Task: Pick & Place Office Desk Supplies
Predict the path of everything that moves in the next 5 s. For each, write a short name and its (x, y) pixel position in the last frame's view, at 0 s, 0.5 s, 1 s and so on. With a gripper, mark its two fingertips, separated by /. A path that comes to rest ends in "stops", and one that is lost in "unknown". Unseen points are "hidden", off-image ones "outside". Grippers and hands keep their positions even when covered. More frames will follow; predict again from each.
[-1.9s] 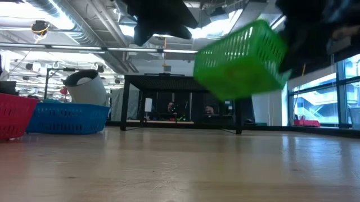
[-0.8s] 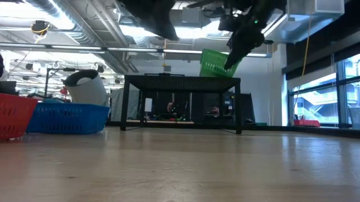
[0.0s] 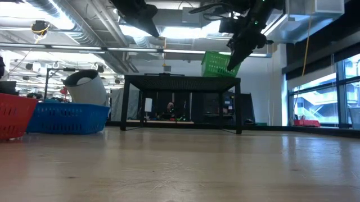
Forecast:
blue plastic basket: (67, 118) (67, 118) (67, 118) (67, 118) (67, 118) (77, 118) (100, 117) (141, 98) (176, 73) (173, 47) (171, 52)
robot's left gripper: (155, 35)/(158, 36) (155, 35)/(158, 36) (155, 35)/(159, 36) (150, 52)/(155, 48) (109, 84)/(119, 82) (97, 117)/(108, 120) (118, 128)/(118, 128) (173, 101)/(173, 101) (186, 72)/(186, 72) (181, 40)/(181, 40) (174, 54)/(174, 54)
robot's right gripper: (229, 70)/(229, 70) (229, 70)/(228, 70) (226, 63)/(225, 63) (231, 25)/(231, 28) (247, 2)/(246, 7) outside/(251, 5) outside/(251, 5) outside/(252, 5) outside stops

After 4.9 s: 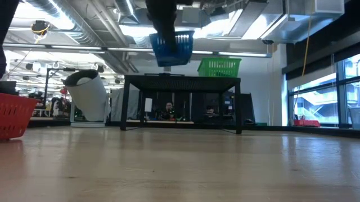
blue plastic basket: (172, 49) (168, 66) (171, 70) (174, 68) (178, 67) (179, 67) (179, 67) (179, 67) (179, 67) (183, 67) (185, 67)
robot's left gripper: (175, 49)/(175, 49) (170, 68)/(170, 68) (172, 78)/(172, 78) (176, 76)/(176, 77) (180, 71)/(180, 71) (186, 68)/(186, 68) (189, 55)/(190, 55) (153, 54)/(156, 54) (149, 71)/(153, 70) (159, 71)/(163, 70) (161, 71)/(164, 70)

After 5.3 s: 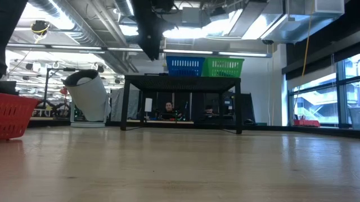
red plastic basket: (9, 116) (9, 116) (9, 116) (9, 116) (9, 116) (10, 116) (24, 108) (98, 55) (156, 15) (145, 16) (145, 48)
robot's left gripper: (154, 62)/(158, 61) (128, 32)/(130, 29) (60, 30)/(71, 28) (5, 76)/(25, 79) outside/(23, 109) (7, 112)/(17, 113) (26, 104)/(27, 104) (105, 25)/(105, 25) outside (145, 7)/(145, 7) (145, 39)/(145, 39)
robot's right gripper: outside/(255, 0) outside/(256, 1) outside/(256, 1) outside/(253, 1) (250, 4)/(247, 8) (249, 6)/(246, 10) (249, 6)/(246, 10) (250, 6)/(247, 11) (252, 7)/(249, 12) (252, 7)/(249, 12) (250, 11)/(248, 14)

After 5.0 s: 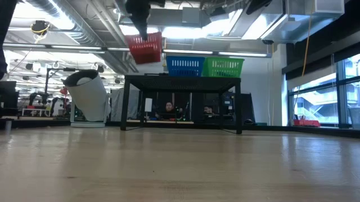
red plastic basket: (145, 48) (146, 65) stops
robot's left gripper: (145, 39)/(145, 39) (146, 61)/(146, 61) (148, 62)/(148, 62) (146, 61)/(146, 60) (147, 60)/(147, 60) (148, 59)/(147, 59) (148, 49)/(147, 48) (145, 20)/(146, 18) (137, 16)/(138, 13) (119, 9)/(120, 4) (110, 19)/(111, 14)
robot's right gripper: (250, 11)/(248, 14) (249, 14)/(247, 17) (249, 16)/(247, 19) (249, 16)/(247, 19) (249, 16)/(247, 19) (249, 16)/(247, 19) (249, 17)/(247, 20) (251, 22)/(251, 23) (255, 20)/(255, 23) (270, 10)/(269, 15) (278, 29)/(277, 35)

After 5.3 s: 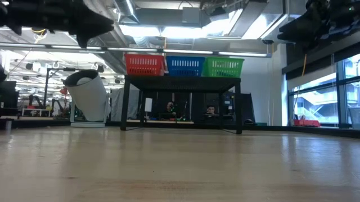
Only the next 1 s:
robot's left gripper: (115, 28)/(115, 23) (114, 49)/(113, 44) (112, 59)/(111, 55)
robot's right gripper: (279, 30)/(277, 37) (277, 40)/(275, 46) (274, 48)/(271, 54)

